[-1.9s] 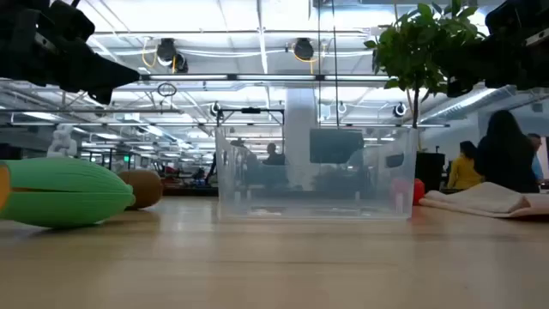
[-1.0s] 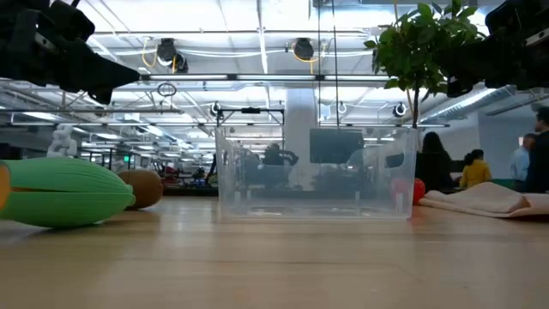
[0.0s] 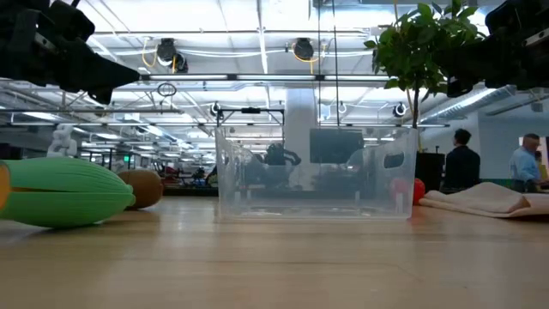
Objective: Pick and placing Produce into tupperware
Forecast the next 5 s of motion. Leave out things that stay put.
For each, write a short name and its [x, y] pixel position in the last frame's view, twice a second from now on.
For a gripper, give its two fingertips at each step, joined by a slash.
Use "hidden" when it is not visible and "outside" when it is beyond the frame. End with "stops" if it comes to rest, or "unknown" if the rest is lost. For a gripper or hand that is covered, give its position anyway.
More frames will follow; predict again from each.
robot's left gripper: [139, 77]/[138, 75] [139, 77]/[138, 75] [140, 75]/[139, 74] [141, 71]/[139, 70] [141, 56]/[140, 54] [143, 36]/[142, 34] [165, 31]/[160, 17] [162, 88]/[152, 75] [154, 139]/[140, 126] [144, 166]/[128, 154] [147, 171]/[132, 161]
robot's right gripper: [431, 61]/[431, 61] [431, 61]/[431, 61] [431, 61]/[431, 61] [431, 61]/[431, 61] [432, 48]/[432, 48] [432, 42]/[432, 42] [430, 48]/[429, 48] [427, 53]/[421, 57] stops

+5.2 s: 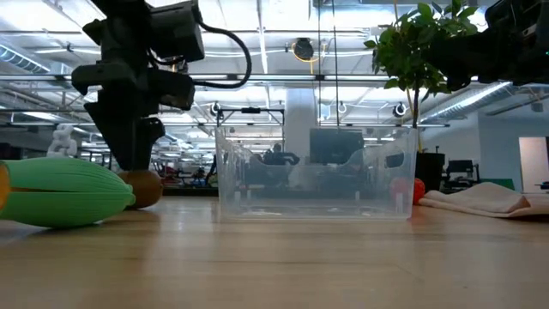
brown kiwi: [138, 189] [138, 189] [138, 189] [141, 187] [151, 163] [179, 115] [206, 67] [204, 29] [178, 8] [162, 3] [166, 2]
robot's left gripper: [144, 180]/[129, 171] [146, 193]/[131, 186] [148, 199]/[133, 194] [150, 197]/[135, 194] [168, 170]/[152, 165] [203, 129]/[188, 123] [225, 74]/[212, 65] [218, 35]/[208, 26] [192, 14]/[182, 3] [173, 15]/[161, 3] [182, 6]/outside

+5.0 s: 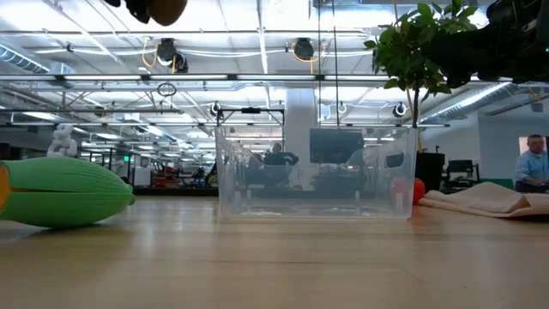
brown kiwi: [166, 2] [157, 7] [149, 19] [152, 41] [155, 37] [167, 10] [200, 1] [233, 0] [265, 0] [293, 37] [297, 90]
robot's left gripper: [182, 7]/outside [172, 7]/outside [165, 27]/[151, 13] [165, 42]/[150, 30] [165, 46]/[150, 34] [176, 9]/outside outside outside outside [308, 40]/[298, 23] [311, 105]/[298, 90]

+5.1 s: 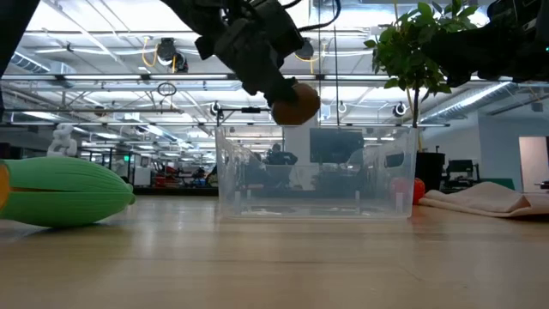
brown kiwi: [296, 105] [285, 144] [274, 157] [269, 165] [267, 168] [261, 169] [253, 169] [260, 169] [268, 177] [268, 180] [264, 183]
clear plastic tupperware: [316, 173] [316, 173] [316, 173] [301, 172] [290, 172] [279, 172] [266, 173] stops
robot's left gripper: [308, 113]/[294, 99] [300, 153]/[284, 141] [288, 166]/[268, 156] [285, 173]/[257, 173] [283, 173]/[247, 179] [284, 172]/[249, 179] [271, 166]/[232, 171] [281, 170]/[241, 174] [285, 182]/[247, 187] [285, 184]/[250, 189] [283, 186]/[242, 190]

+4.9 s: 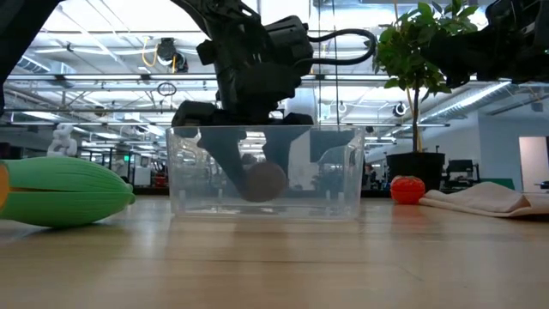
robot's left gripper: [282, 186]/[243, 189] [283, 184]/[245, 190] [296, 138]/[263, 140] [263, 118]/[262, 117] [256, 15]/[256, 15] outside outside outside [165, 2]/[165, 2] [168, 49]/[168, 49] [164, 75]/[164, 75]

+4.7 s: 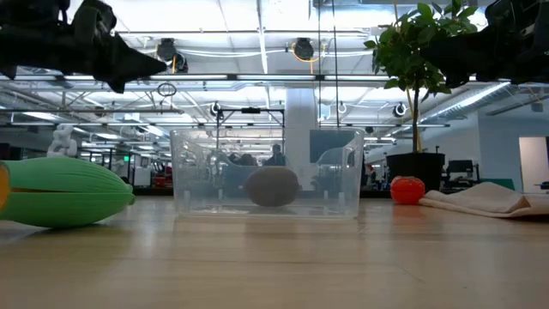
robot's left gripper: [167, 65]/[167, 65] [161, 85]/[161, 85] [161, 87]/[160, 87] [161, 89]/[160, 88] [160, 93]/[160, 92] [159, 101]/[158, 100] [157, 106]/[157, 105] stops
robot's right gripper: [426, 51]/[420, 56] [426, 54]/[419, 58] [409, 68]/[411, 74] [399, 90]/[407, 95] [392, 123]/[406, 128] [389, 144]/[404, 149] [399, 154]/[409, 158] [405, 161]/[410, 162] [409, 162]/[401, 161] [407, 163]/[398, 162] [413, 177]/[406, 175]

